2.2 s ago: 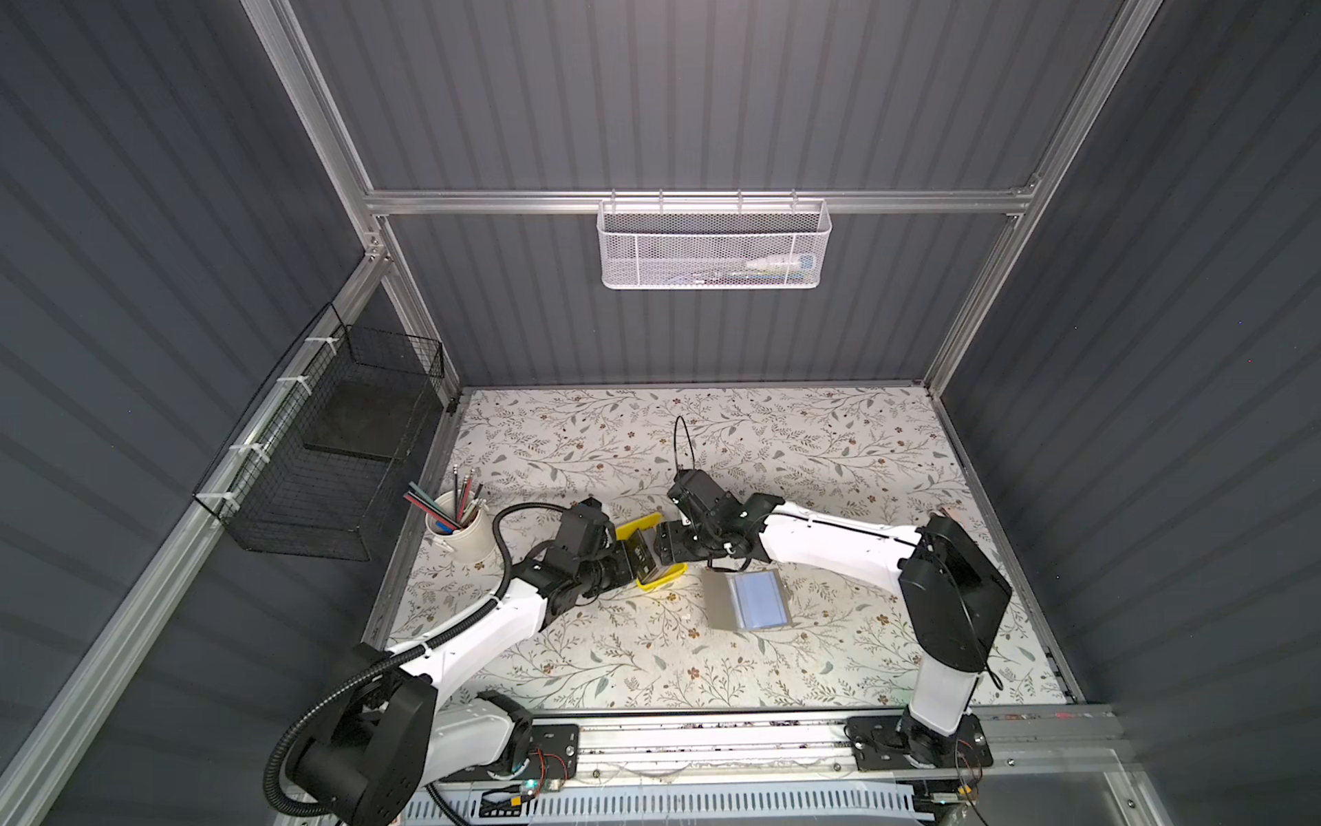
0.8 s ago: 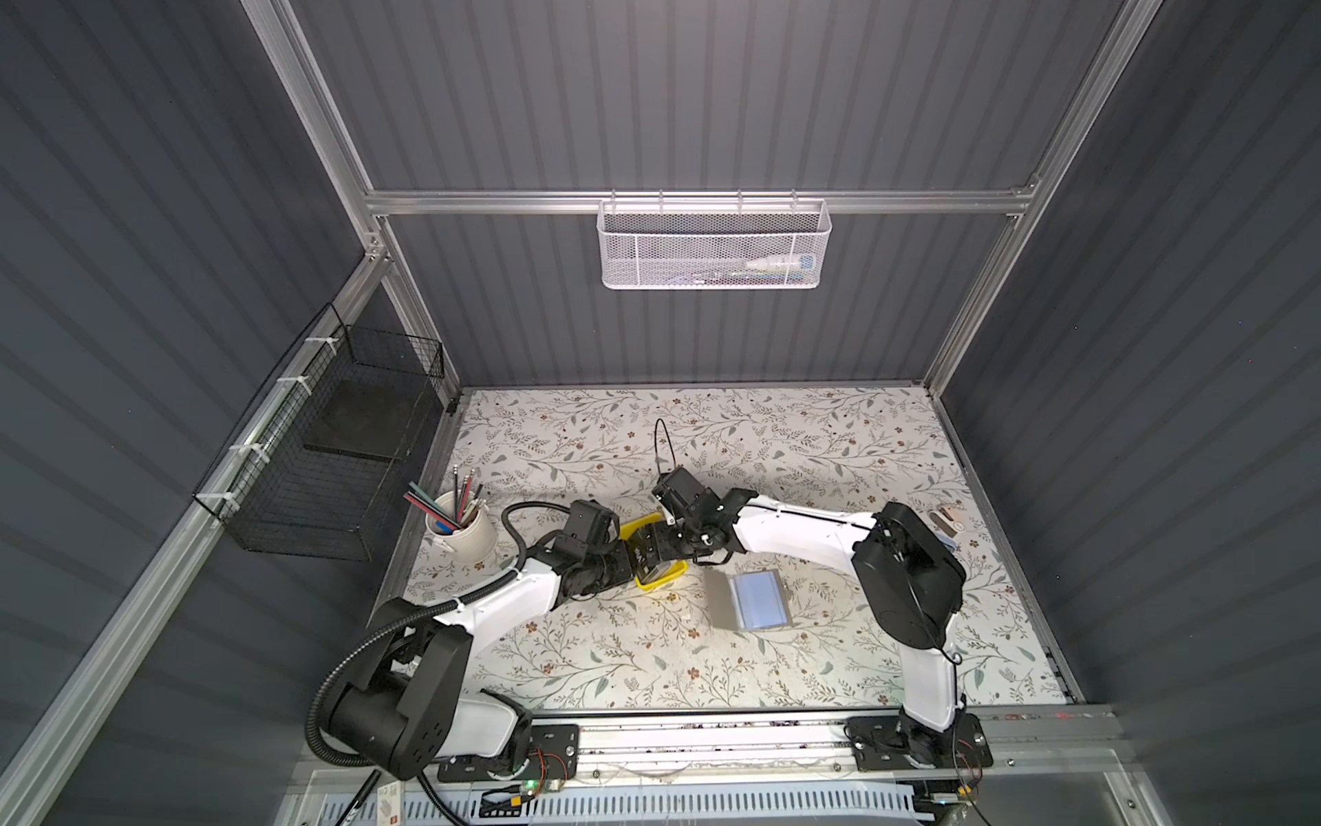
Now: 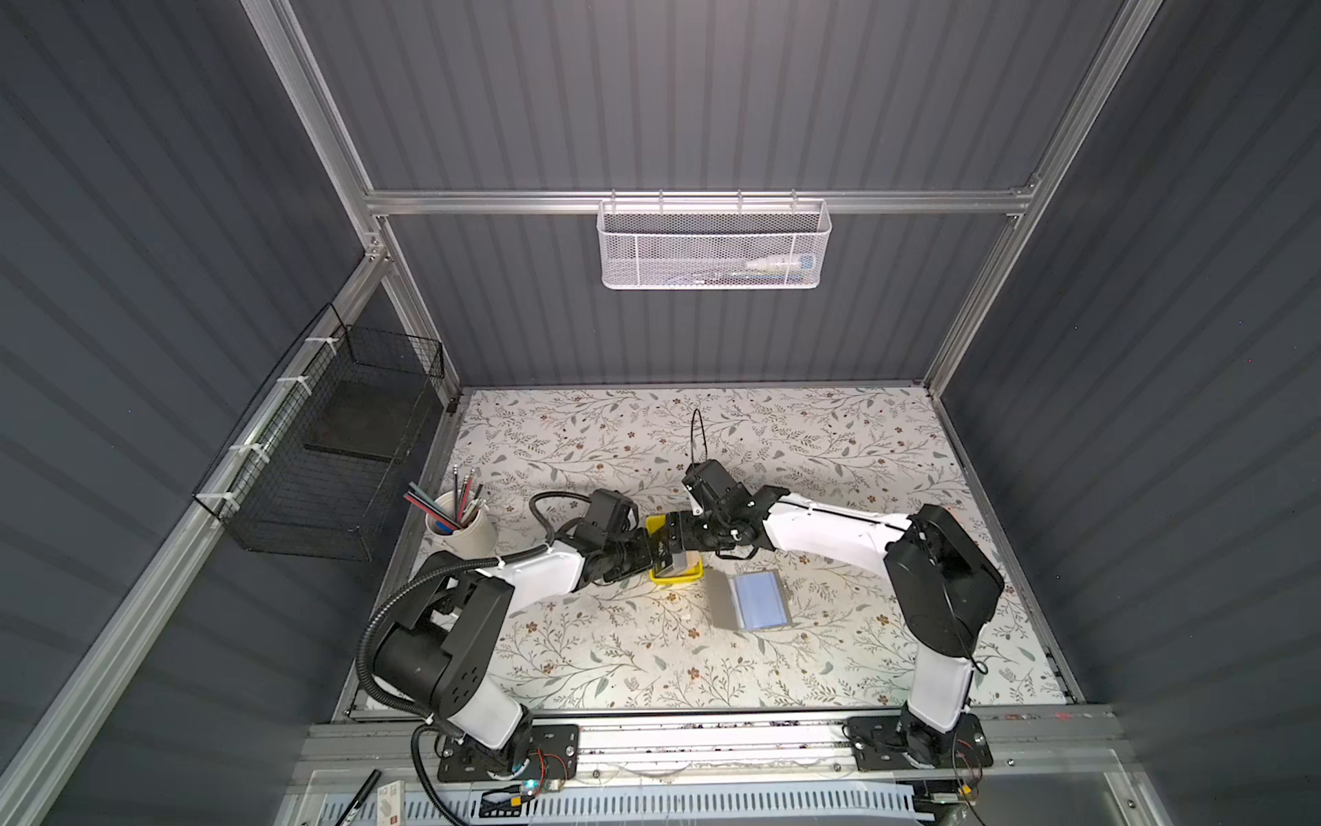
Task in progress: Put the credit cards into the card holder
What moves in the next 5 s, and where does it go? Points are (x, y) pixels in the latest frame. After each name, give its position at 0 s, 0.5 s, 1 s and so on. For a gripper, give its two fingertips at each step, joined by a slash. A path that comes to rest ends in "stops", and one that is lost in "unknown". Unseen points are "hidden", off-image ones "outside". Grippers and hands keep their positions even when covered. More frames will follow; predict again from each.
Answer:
yellow card tray: (673, 549) (699, 540) (709, 535) stops
robot's left gripper: (653, 558)/(659, 556) (680, 548)/(684, 546) (686, 540)/(692, 537) (689, 543)/(700, 538) (685, 519)/(700, 514) (688, 512)/(705, 509) (697, 517)/(708, 515) (700, 526)/(705, 525) stops
robot's right gripper: (663, 536)/(697, 534) (693, 533)/(728, 534) (715, 542)/(750, 544) (727, 542)/(769, 546) (733, 530)/(777, 534) (721, 511)/(765, 515) (711, 512)/(755, 517) (710, 521)/(754, 527) (709, 528)/(752, 534) stops

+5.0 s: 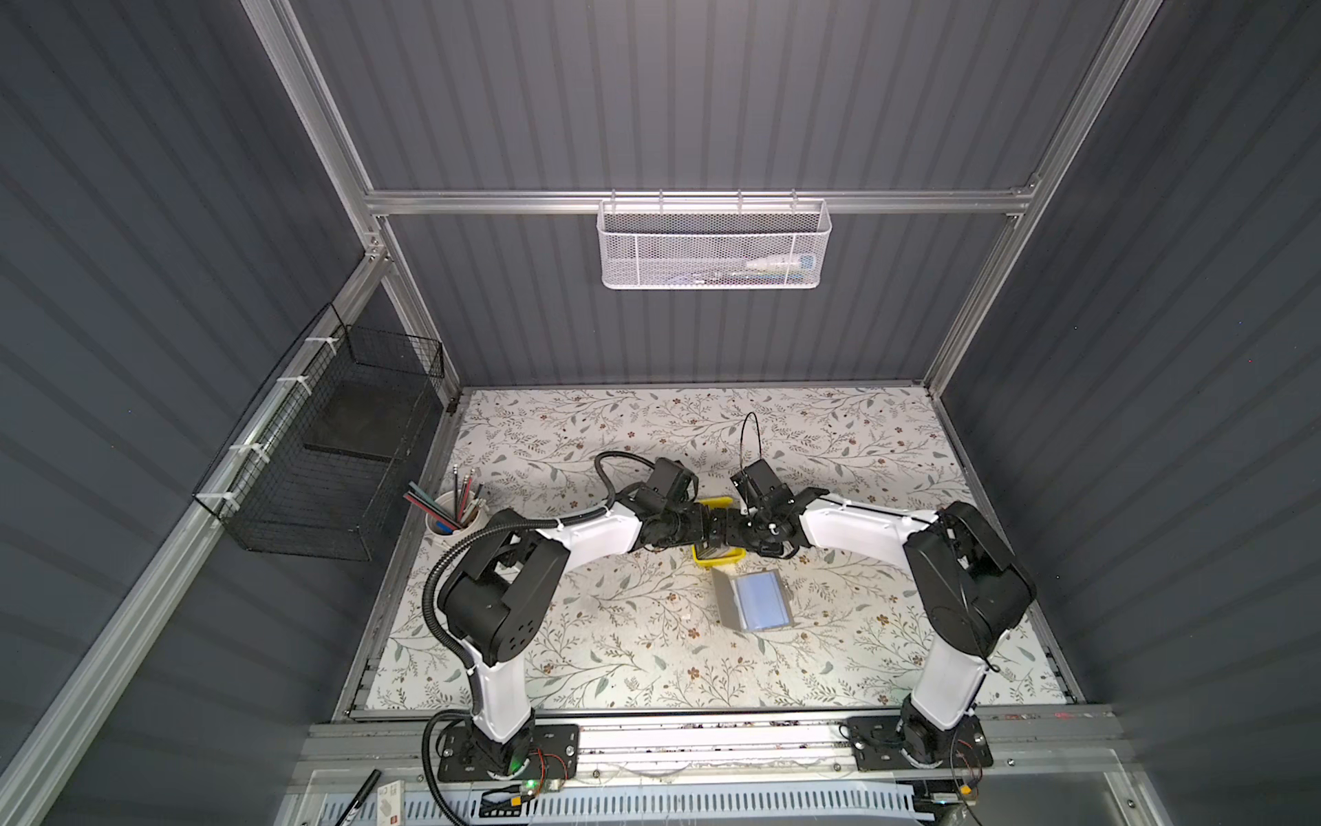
black credit card: (710, 531) (710, 531) (712, 529) (712, 529) (712, 529) (714, 527) (716, 520) (729, 516) (760, 527) (757, 537) (752, 539)
robot's left gripper: (699, 529)/(702, 529) (702, 528)/(708, 527) (705, 526)/(711, 525) (705, 526)/(712, 524) (706, 526)/(712, 525) (705, 527)/(711, 526) (698, 523)/(707, 521) (697, 544)/(708, 541) (724, 539)/(732, 536) (743, 540)/(746, 539) (745, 539)/(746, 539)
robot's right gripper: (709, 531)/(750, 537) (716, 523)/(757, 530) (720, 514)/(757, 521) (724, 520)/(734, 523) (721, 525)/(728, 527) (719, 527)/(722, 528) (721, 522)/(721, 522) (743, 523)/(743, 523) (781, 545)/(781, 545) (773, 557)/(773, 557) (770, 556)/(770, 556)

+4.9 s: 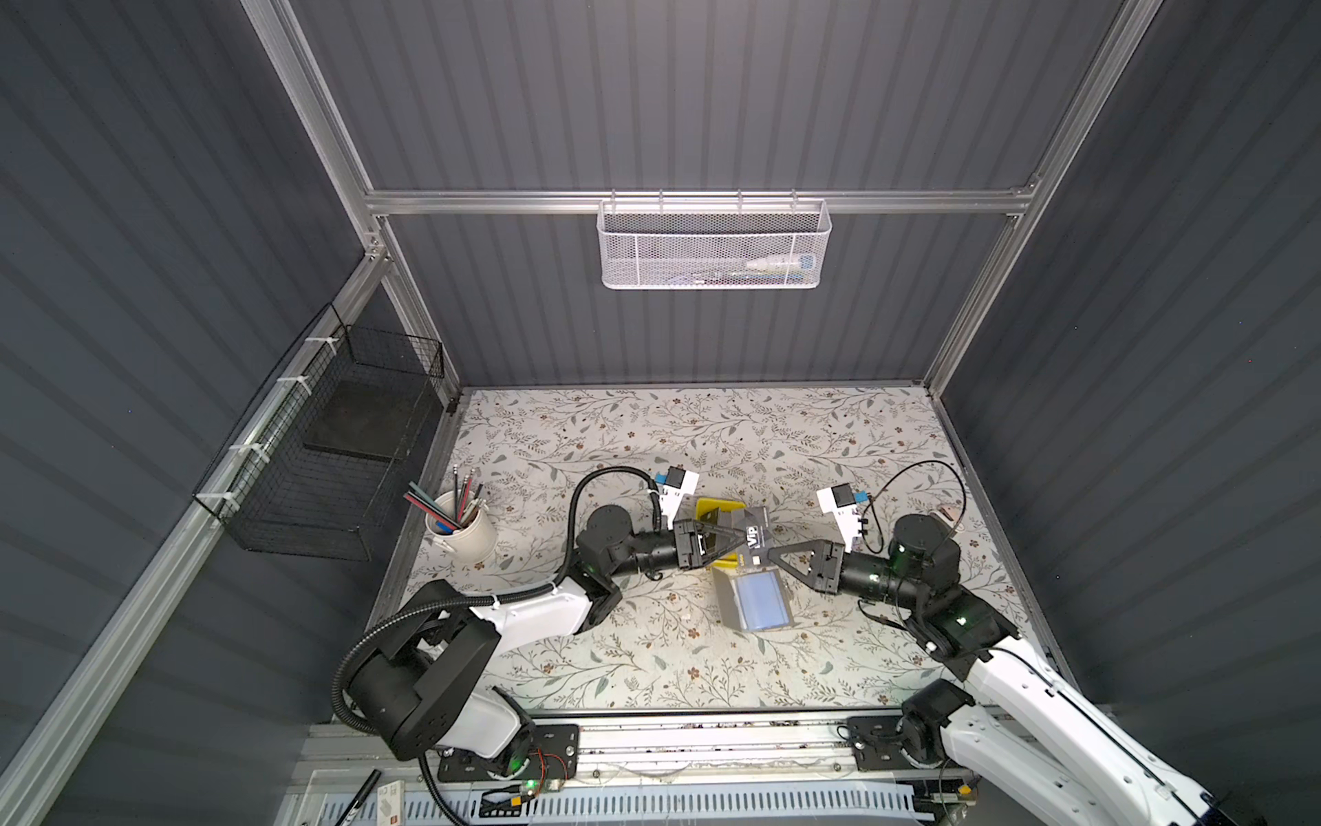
black credit card: (753, 537) (746, 547) (746, 570) (743, 587) (735, 596) (730, 599) (730, 598) (732, 597) (734, 601) stops
robot's left gripper: (745, 539)/(746, 538) (736, 548)/(736, 548) (742, 582)/(743, 582) (738, 587)/(738, 587) (732, 594)/(732, 594) (728, 598)/(729, 598) (724, 600)/(724, 600) (728, 597)/(729, 597) (729, 599)/(729, 599) (730, 605)/(730, 604) (735, 609)/(735, 609)
robot's right gripper: (770, 556)/(770, 556) (776, 568)/(783, 570) (787, 593)/(811, 601) (790, 606)/(804, 610) (787, 608)/(793, 610) (778, 607)/(783, 608) (779, 609)/(782, 610) (780, 610)/(782, 610) (781, 616)/(782, 616) (785, 616)/(791, 617) (776, 612)/(779, 612)

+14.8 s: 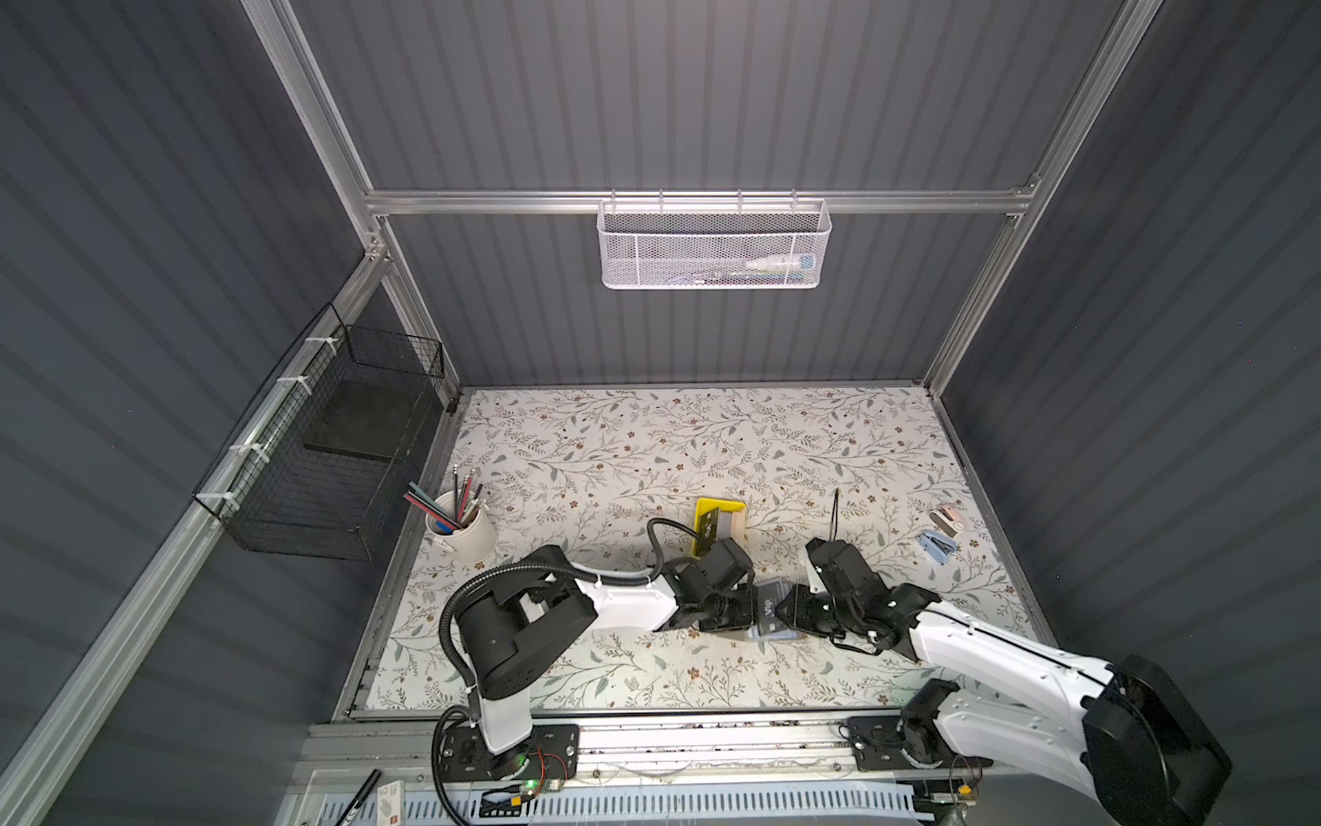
black credit card: (772, 609) (769, 607) (753, 605) (740, 608) stops
robot's left gripper: (758, 619)/(758, 618) (758, 613)/(764, 612) (721, 581)/(728, 578) (703, 565)/(709, 564) (696, 554)/(705, 552) (685, 550)/(700, 547) (702, 553)/(716, 550) (700, 560)/(714, 557) (684, 552)/(698, 549) stops
robot's right gripper: (774, 608)/(782, 610) (768, 602)/(777, 604) (745, 596)/(758, 597) (726, 585)/(740, 586) (732, 548)/(756, 552) (726, 531)/(755, 537) (724, 525)/(757, 531) (720, 526)/(759, 528) (712, 533)/(751, 531) stops

